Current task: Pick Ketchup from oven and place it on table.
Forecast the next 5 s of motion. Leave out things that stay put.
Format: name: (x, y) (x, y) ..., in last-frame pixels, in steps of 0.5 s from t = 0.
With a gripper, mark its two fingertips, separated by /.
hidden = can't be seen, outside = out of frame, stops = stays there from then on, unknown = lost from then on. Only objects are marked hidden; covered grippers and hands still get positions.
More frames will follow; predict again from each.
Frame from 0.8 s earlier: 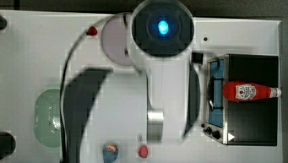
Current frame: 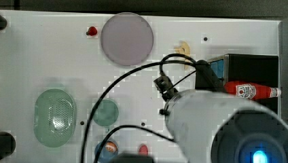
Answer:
red ketchup bottle: (250, 91) (250, 91) (250, 91) hidden hidden hidden hidden (148, 67) (161, 78) (163, 86) (172, 102)
gripper: (184, 119)/(165, 89) (229, 121)/(222, 92) (259, 110)/(257, 84) (250, 102)/(250, 79) (244, 99)/(244, 83) (250, 91)/(249, 74) (223, 77)/(214, 56) (142, 81)/(131, 68) (161, 97)/(152, 85) (160, 96)/(150, 83) (158, 92)/(145, 75)

